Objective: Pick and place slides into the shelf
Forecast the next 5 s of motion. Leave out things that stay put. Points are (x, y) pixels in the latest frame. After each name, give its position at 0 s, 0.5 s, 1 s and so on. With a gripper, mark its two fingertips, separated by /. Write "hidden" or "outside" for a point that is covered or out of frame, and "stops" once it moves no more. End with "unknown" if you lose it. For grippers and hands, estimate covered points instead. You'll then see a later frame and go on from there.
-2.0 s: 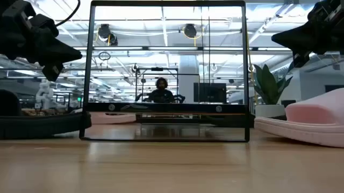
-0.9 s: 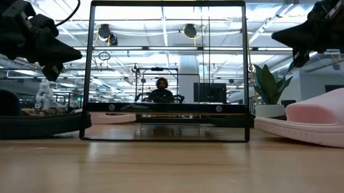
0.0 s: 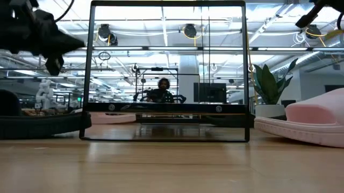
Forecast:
robot's left gripper: (83, 44)/(83, 42) outside outside outside outside (87, 6)/(87, 4) (87, 12)/(88, 11) (86, 14)/(86, 13) (86, 15)/(86, 13) (83, 19)/(83, 18) (83, 19)/(83, 18)
robot's right gripper: outside outside outside (259, 33)/(260, 34) (252, 70)/(257, 74) (246, 88)/(254, 96) (245, 92)/(254, 101) (245, 93)/(254, 102) (244, 92)/(253, 101) (247, 95)/(256, 104) (241, 94)/(249, 104)

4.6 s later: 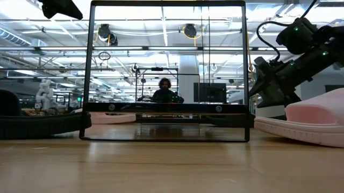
black slide sandal: (243, 118) (243, 118) (243, 118) (244, 117) (244, 104) (221, 65) (180, 60) (174, 70) (169, 85) (171, 91) (173, 93)
robot's left gripper: (83, 19)/(83, 18) (83, 19)/(83, 18) (83, 19)/(83, 18) (83, 19)/(83, 18) (83, 19)/(83, 18) (83, 19)/(83, 18) (76, 27)/(77, 26) (68, 36)/(69, 36) stops
robot's right gripper: (247, 95)/(256, 104) (240, 98)/(249, 108) (228, 103)/(237, 112) (226, 103)/(228, 105) (234, 99)/(234, 99) (212, 42)/(212, 42) (172, 48)/(172, 48) (165, 56)/(165, 56) (164, 75)/(164, 75) (162, 82)/(162, 82) (164, 81)/(164, 81)

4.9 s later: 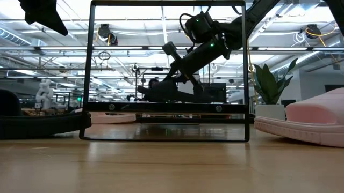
black slide sandal: (173, 93) (173, 93) (174, 93) (169, 98) (166, 98) (166, 98) (164, 99) stops
robot's right gripper: (165, 82)/(165, 82) (163, 79)/(163, 79) (165, 80)/(165, 80) (157, 85)/(157, 85) (158, 87)/(158, 87) (157, 86)/(159, 89) (153, 82)/(158, 88) (155, 85)/(161, 91) (157, 87)/(162, 92) (154, 86)/(159, 92) (157, 89)/(163, 95)

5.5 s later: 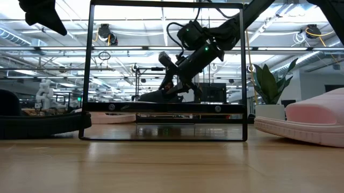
black slide sandal: (31, 121) (31, 121) (31, 121) (31, 121) (31, 121) (31, 121) (32, 121) (33, 121) (38, 120) (46, 120) (47, 120)
black metal-frame shelf: (164, 80) (164, 80) (164, 80) (164, 80) (164, 80) (164, 80) (164, 80) (164, 80) (164, 80) (182, 80) (184, 80)
robot's left gripper: (67, 36)/(67, 35) (67, 36)/(67, 35) (42, 38)/(42, 37) outside outside outside outside outside outside outside outside
robot's right gripper: (161, 89)/(167, 94) (175, 87)/(181, 91) (182, 61)/(188, 65) (189, 46)/(194, 50) (190, 46)/(194, 50) (187, 42)/(192, 47) stops

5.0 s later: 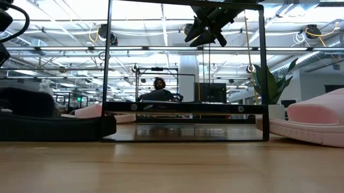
black slide sandal: (47, 120) (45, 93) (43, 66) (71, 36) (90, 38) (117, 56) (140, 64) (157, 77) (166, 89) (167, 93) (167, 97)
robot's left gripper: outside outside (32, 34)/(32, 34) (58, 13)/(58, 13) (78, 14)/(78, 14) (108, 31)/(108, 31) (129, 45)/(129, 45) (145, 59)/(145, 59) (152, 74)/(152, 74) (151, 87)/(151, 87) (151, 91)/(151, 91)
robot's right gripper: (186, 41)/(191, 45) (186, 41)/(191, 45) (187, 42)/(191, 46) (187, 42)/(192, 46) (183, 31)/(187, 35) (183, 32)/(187, 36) (186, 38)/(190, 42) (188, 41)/(193, 44) stops

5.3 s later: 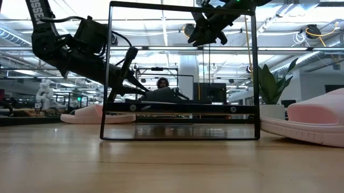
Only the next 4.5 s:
black slide sandal: (167, 100) (167, 100) (166, 100) (166, 100) (165, 100) (165, 100) (164, 100) (163, 100) (160, 99) (159, 99)
black metal-frame shelf: (181, 81) (180, 82) (174, 83) (171, 84) (169, 85) (167, 85) stops
robot's left gripper: (150, 94)/(150, 94) (150, 95)/(150, 95) (149, 96)/(149, 96) (148, 96)/(148, 96) (148, 96)/(148, 96) (149, 94)/(149, 94) (149, 94)/(149, 94) (148, 96)/(148, 95) (137, 95)/(139, 91) (137, 96)/(140, 91)

